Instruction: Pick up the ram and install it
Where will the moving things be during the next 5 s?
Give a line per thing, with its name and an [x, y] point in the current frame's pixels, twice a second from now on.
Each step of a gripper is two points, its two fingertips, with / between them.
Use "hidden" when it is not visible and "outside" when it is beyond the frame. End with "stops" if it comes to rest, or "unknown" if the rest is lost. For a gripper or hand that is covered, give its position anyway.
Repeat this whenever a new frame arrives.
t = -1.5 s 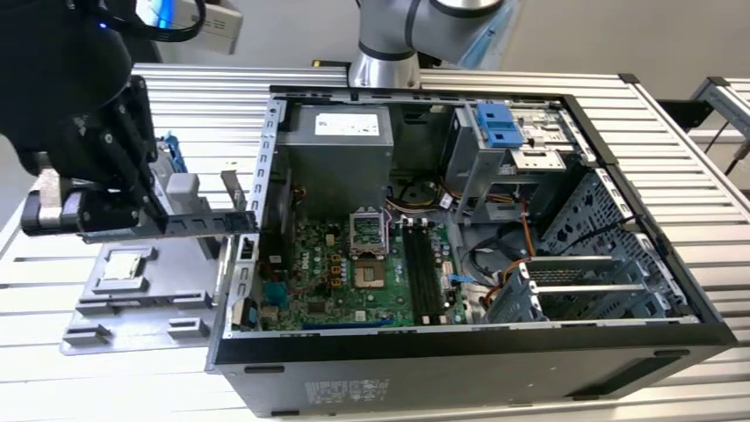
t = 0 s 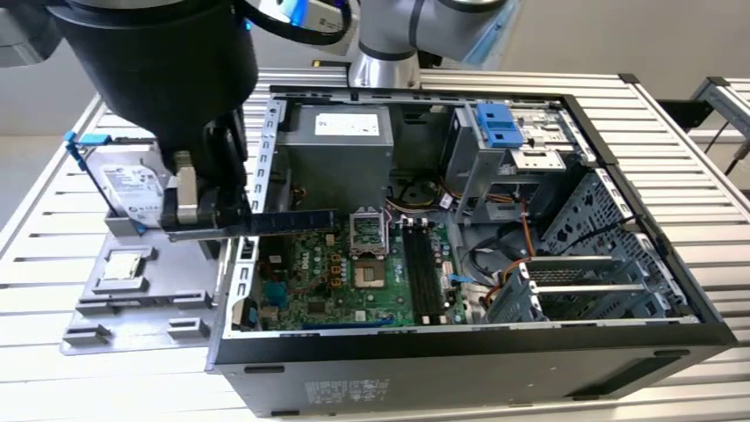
blue RAM stick: [251, 224] [278, 223] [305, 223] [323, 223] [332, 223] [334, 223] [345, 222] [355, 222] [366, 222] [376, 222] [394, 221]
gripper: [233, 229]/[233, 229] [263, 228]/[263, 228] [291, 227]/[291, 227] [308, 227]/[308, 227] [317, 226]/[317, 226] [318, 226]/[318, 226] [320, 226]/[320, 226] [326, 226]/[326, 226] [337, 226]/[337, 226] [362, 226]/[362, 226] [385, 226]/[385, 226]

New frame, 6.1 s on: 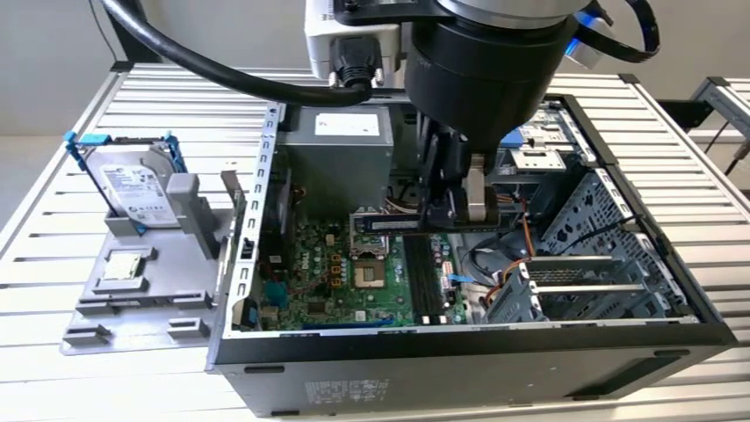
blue RAM stick: [435, 220] [441, 220] [447, 220] [452, 221] [454, 221] [456, 222] [464, 222] [484, 223] [492, 221] [496, 218] [495, 210]
gripper: [425, 225]/[425, 225] [432, 225]/[432, 225] [437, 225]/[437, 225] [437, 225]/[437, 225] [438, 225]/[438, 225] [438, 225]/[438, 225] [447, 225]/[447, 225] [468, 226]/[468, 226] [484, 225]/[484, 225] [483, 221]/[483, 221] [479, 208]/[479, 208]

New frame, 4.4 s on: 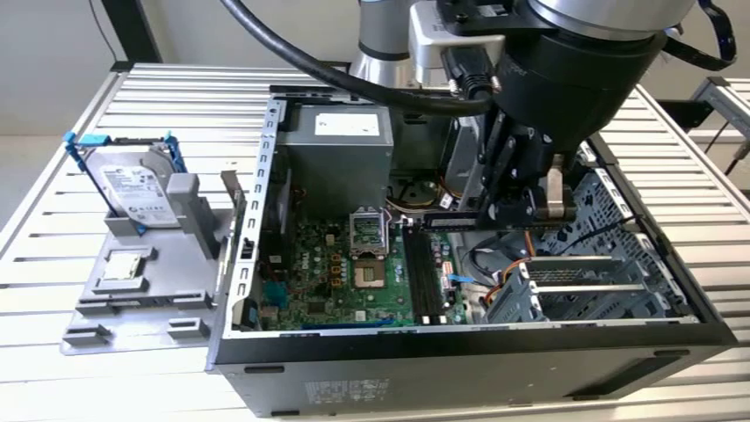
blue RAM stick: [497, 219] [495, 212] [493, 204] [491, 197] [489, 189] [489, 188] [489, 186] [489, 185] [489, 185] [488, 180] [488, 176]
gripper: [484, 223]/[484, 223] [480, 210]/[480, 210] [477, 198]/[477, 198] [475, 191]/[475, 191] [475, 190]/[475, 190] [475, 190]/[475, 190] [476, 188]/[476, 188] [476, 188]/[476, 188] [476, 188]/[476, 188] [476, 184]/[476, 184] [474, 175]/[474, 175]

